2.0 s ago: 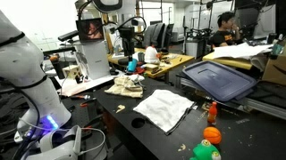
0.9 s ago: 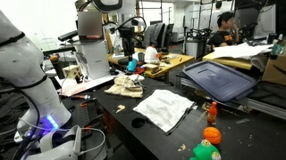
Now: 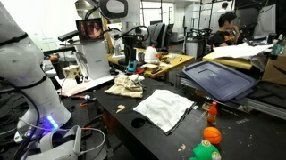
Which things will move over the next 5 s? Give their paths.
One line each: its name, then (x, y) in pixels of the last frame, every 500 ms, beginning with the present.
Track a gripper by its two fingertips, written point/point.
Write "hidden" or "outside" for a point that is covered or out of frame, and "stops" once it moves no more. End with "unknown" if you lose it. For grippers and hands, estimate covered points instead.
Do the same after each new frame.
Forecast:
gripper: (132, 67)/(128, 62) (140, 75)/(135, 71) (150, 82)/(143, 79) (156, 88)/(147, 85) (162, 89)/(154, 86) (165, 89)/(159, 85) (172, 90)/(166, 86) (177, 94)/(172, 89) (178, 94)/(173, 89) (177, 100)/(173, 94) (173, 106)/(171, 99)

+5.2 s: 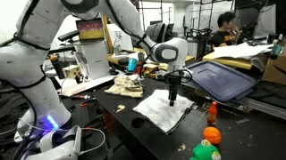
gripper: (172, 106)/(170, 100) (165, 102)/(164, 96) (155, 105)/(156, 98) (155, 109)/(156, 102) (158, 113)/(160, 107) (158, 115)/(160, 108) (157, 116)/(159, 109) (158, 131)/(163, 120) (162, 136)/(167, 123) (166, 136)/(169, 122) (169, 142)/(172, 127)

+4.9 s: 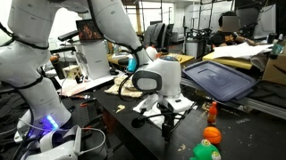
gripper: (168, 140)/(172, 126) (169, 144)/(171, 128) (169, 142)/(171, 126) (168, 141)/(170, 124) (166, 138)/(167, 122) (166, 135)/(167, 119) (170, 133)/(170, 125) (171, 129)/(171, 128) (172, 130)/(172, 129) (176, 122)/(175, 122) (177, 114)/(176, 114)

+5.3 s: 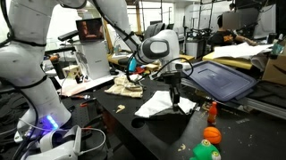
white towel with dark edging: (165, 106) (164, 105) (164, 105) (163, 102) (160, 98) (158, 96) (158, 96) (160, 97) stops
gripper: (177, 111)/(176, 110) (171, 103)/(171, 103) (164, 97)/(164, 97) (159, 91)/(159, 91) (159, 84)/(159, 84) (158, 80)/(158, 80) (160, 82)/(160, 82) (164, 84)/(164, 84) (163, 88)/(163, 87) (163, 88)/(163, 88) (162, 86)/(162, 86)

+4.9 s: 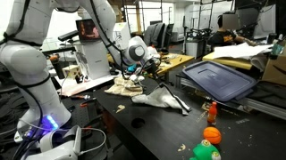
gripper: (162, 87)/(162, 86) (161, 85)/(161, 84) (158, 86)/(158, 86) (159, 88)/(157, 86) (159, 95)/(155, 88) (159, 99)/(156, 91) (168, 98)/(161, 94) (173, 94)/(162, 94) (173, 96)/(159, 95) (175, 97)/(160, 96) (172, 95)/(158, 95)

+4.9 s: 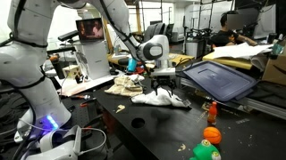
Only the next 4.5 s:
gripper: (172, 95)/(158, 95) (172, 96)/(158, 96) (169, 96)/(156, 95) (165, 97)/(158, 96) (163, 95)/(163, 95) (165, 99)/(165, 99) (171, 102)/(171, 102) (173, 102)/(173, 102) (171, 102)/(171, 102) (169, 107)/(169, 107)

